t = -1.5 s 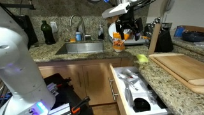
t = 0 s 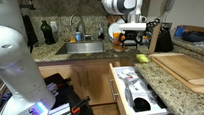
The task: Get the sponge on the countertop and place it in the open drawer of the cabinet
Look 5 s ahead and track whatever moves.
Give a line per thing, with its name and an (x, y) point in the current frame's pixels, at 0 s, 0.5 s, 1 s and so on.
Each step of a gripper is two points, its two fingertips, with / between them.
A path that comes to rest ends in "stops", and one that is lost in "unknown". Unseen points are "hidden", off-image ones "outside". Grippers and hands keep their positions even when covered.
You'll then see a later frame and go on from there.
gripper: (136, 49)/(123, 48) (144, 50)/(132, 50) (141, 52)/(130, 52) (146, 54)/(134, 56) (146, 53)/(135, 55) (147, 54)/(137, 55) (149, 55)/(138, 56) (146, 56)/(136, 57) (147, 58)/(137, 58) (147, 59)/(137, 59) (146, 60)/(139, 59)

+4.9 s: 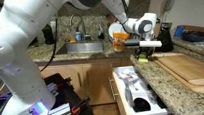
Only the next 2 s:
yellow-green sponge: (142, 58) (140, 57) (137, 57) (131, 62) (126, 67)
gripper: (146, 60)/(138, 59) (145, 59)/(141, 59) (139, 58)/(136, 58) (130, 65)/(126, 64) (132, 68)/(122, 63)

